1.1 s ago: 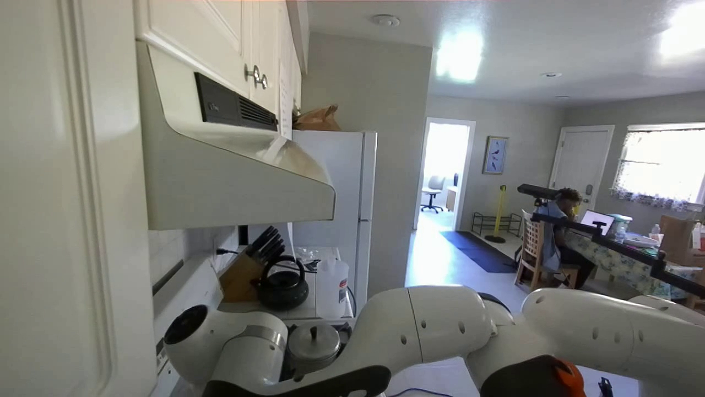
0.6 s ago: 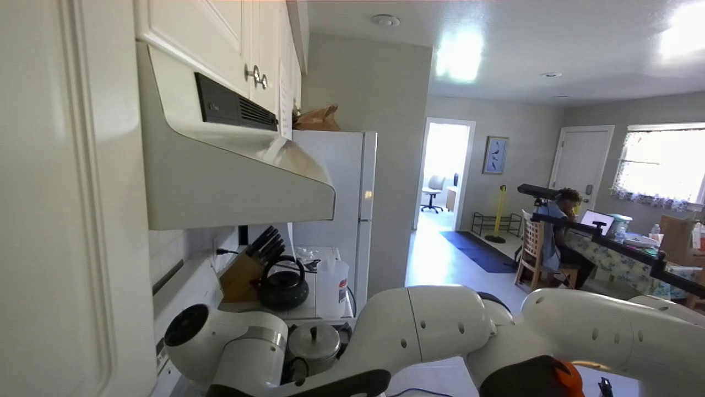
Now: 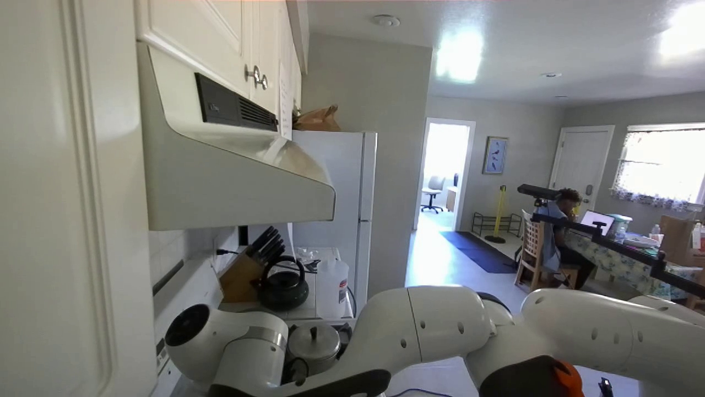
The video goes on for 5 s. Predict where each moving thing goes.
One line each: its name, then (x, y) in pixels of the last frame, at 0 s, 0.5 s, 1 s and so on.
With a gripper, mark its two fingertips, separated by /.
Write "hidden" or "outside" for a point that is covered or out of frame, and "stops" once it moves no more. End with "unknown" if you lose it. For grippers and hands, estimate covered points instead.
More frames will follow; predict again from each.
blue cloth: hidden hidden (259, 382) (265, 383) (275, 386) (282, 388) (287, 389) (286, 391) (279, 391) stops
gripper: outside outside (256, 376)/(253, 381) (272, 386)/(269, 390) (282, 390)/(278, 394) (282, 390)/(279, 394) (295, 393)/(292, 396) outside (285, 392)/(281, 394) outside outside

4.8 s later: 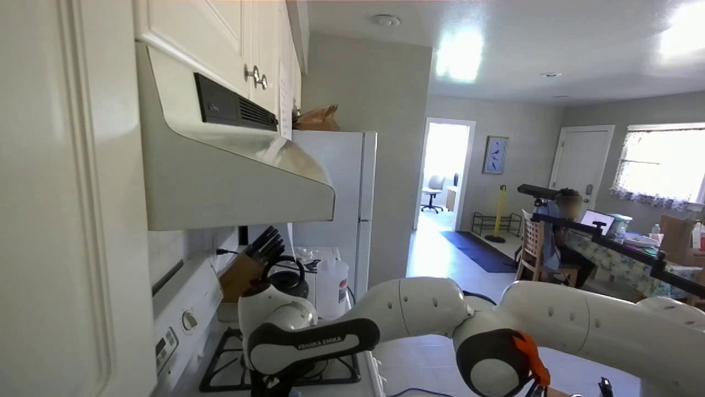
blue cloth: (281, 394) (280, 385) (247, 389) hidden hidden (279, 389) (270, 387) (277, 388) stops
gripper: outside (293, 396)/outside (282, 392)/(278, 394) outside outside (292, 394)/(288, 396) (284, 385)/(280, 387) outside outside (287, 374)/outside (275, 372)/outside

